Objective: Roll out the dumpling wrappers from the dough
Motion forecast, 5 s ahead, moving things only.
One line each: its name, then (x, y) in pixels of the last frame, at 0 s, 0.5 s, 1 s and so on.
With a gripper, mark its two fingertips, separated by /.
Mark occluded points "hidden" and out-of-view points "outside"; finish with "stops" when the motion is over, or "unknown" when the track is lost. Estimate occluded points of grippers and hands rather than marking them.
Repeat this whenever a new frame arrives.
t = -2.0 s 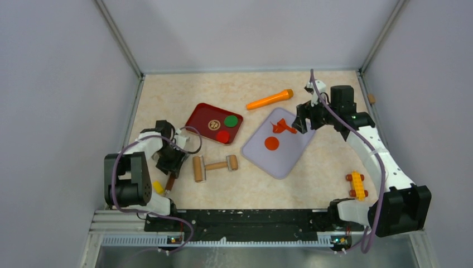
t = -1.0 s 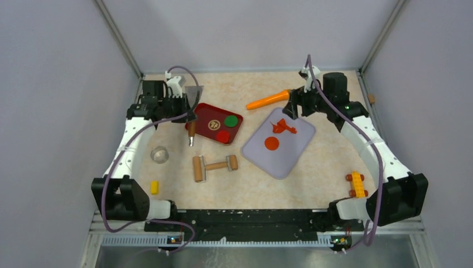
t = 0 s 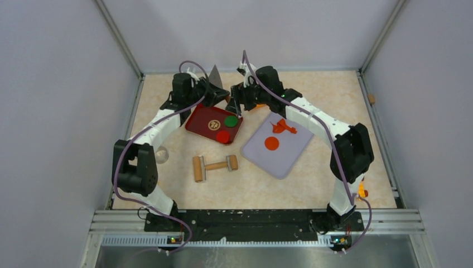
metal scraper with wooden handle: (225, 94) (225, 95) (225, 93) (246, 95) (258, 116) (261, 116) (259, 118) (264, 120) (267, 123) (270, 130) (266, 130)
robot's left gripper: (227, 95)/(228, 93) (227, 96)/(228, 94) (227, 95)/(228, 93) (215, 109)/(224, 109) (235, 107)/(239, 124) (246, 110)/(246, 126) (246, 106)/(246, 123) (250, 115)/(250, 122) (252, 123)/(252, 123) (254, 131)/(254, 131) (256, 130)/(256, 130)
robot's right gripper: (226, 108)/(238, 102) (226, 108)/(235, 102) (229, 112)/(231, 111) (254, 113)/(257, 111) (270, 130)/(272, 126) (276, 127)/(278, 122) (277, 127)/(278, 122) (278, 126)/(279, 121) (280, 131)/(281, 126) (276, 121)/(284, 116) (272, 120)/(277, 119)

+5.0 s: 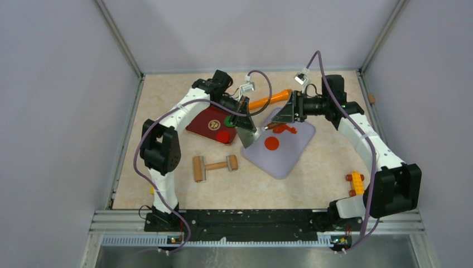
metal scraper with wooden handle: (265, 130) (265, 129) (266, 129) (276, 131) (301, 134) (307, 144) (306, 143) stops
robot's left gripper: (256, 131)/(256, 131) (257, 129)/(257, 129) (258, 130)/(258, 130) (258, 130)/(257, 130) (245, 126)/(250, 127) (244, 135)/(251, 137) (242, 138)/(249, 141) (245, 139)/(249, 141) (248, 141)/(249, 142) stops
robot's right gripper: (272, 119)/(277, 119) (274, 120)/(277, 120) (274, 121)/(278, 121) (276, 121)/(278, 121) (308, 127)/(310, 129) (315, 139)/(317, 142) stops

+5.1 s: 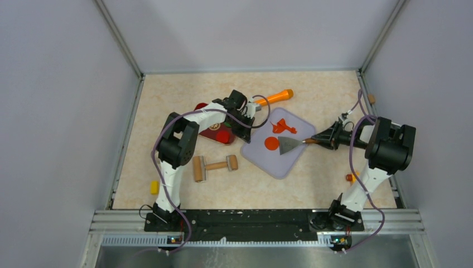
metal scraper with wooden handle: (303, 142) (299, 141) (298, 140) (298, 139) (298, 132) (294, 118) (284, 112) (266, 109) (246, 114) (234, 118) (236, 117)
orange dough disc: (272, 144) (272, 144) (272, 143) (272, 143) (273, 135) (269, 121) (258, 117) (242, 118) (224, 125) (214, 131) (217, 130)
dark red tray: (214, 124) (214, 124) (214, 124) (214, 124) (214, 124) (214, 124) (214, 124) (215, 131) (216, 137) stops
green dough disc: (231, 121) (231, 121) (231, 121) (231, 121) (231, 121) (231, 121) (231, 121) (232, 126) (232, 131) stops
red dough disc: (223, 136) (223, 136) (223, 136) (223, 136) (223, 136) (223, 136) (223, 136) (227, 142) (229, 147) stops
robot's left gripper: (250, 142)/(250, 142) (250, 142)/(250, 142) (250, 142)/(250, 142) (250, 142)/(250, 142) (248, 134)/(250, 135) (204, 106)/(212, 108) (187, 117)/(194, 118) (192, 125)/(192, 125) (188, 146)/(195, 146) (183, 142)/(191, 141) (184, 142)/(192, 140)
robot's right gripper: (312, 139)/(313, 141) (305, 137)/(306, 139) (303, 136)/(304, 138) (304, 134)/(305, 136) (307, 128)/(308, 130) (308, 111)/(309, 113) (291, 105)/(292, 107) (273, 102)/(275, 103) (246, 110)/(248, 111) (235, 110)/(238, 110) (238, 112)/(241, 112)

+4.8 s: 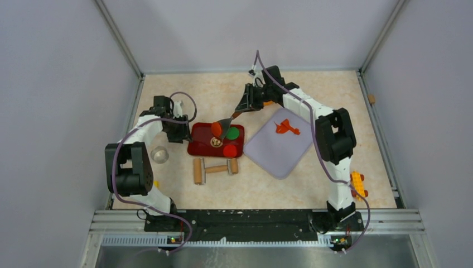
metal scraper with wooden handle: (235, 117) (236, 117) (231, 116) (228, 116) (228, 115) (228, 114) (224, 115) (220, 117) (221, 120) (221, 121) (220, 109)
robot's right gripper: (236, 111)/(240, 111) (238, 112)/(241, 112) (231, 111)/(235, 110) (226, 113)/(230, 111) (225, 113)/(229, 111) (227, 111)/(230, 110) (222, 112)/(225, 109) (218, 110)/(221, 107) (219, 117)/(222, 114) (221, 114)/(224, 112) (217, 110)/(220, 106)

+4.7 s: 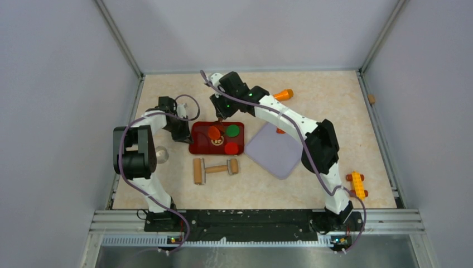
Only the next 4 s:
metal scraper with wooden handle: (221, 120) (219, 99) (270, 104) (288, 109) (283, 115) (278, 120) (265, 140) (249, 174) (250, 186)
robot's left gripper: (193, 142)/(193, 142) (193, 142)/(193, 142) (192, 119)/(200, 120) (255, 111)/(259, 123) (276, 118)/(279, 129) (278, 119)/(280, 125) (273, 134)/(274, 138) (248, 178)/(248, 181) (251, 181)/(252, 188)
robot's right gripper: (219, 114)/(222, 111) (216, 96)/(219, 92) (273, 82)/(278, 80) (285, 114)/(288, 115) (285, 108)/(288, 110) (284, 113)/(286, 115) (288, 116)/(294, 121) (302, 114)/(312, 120) (304, 117)/(316, 122)

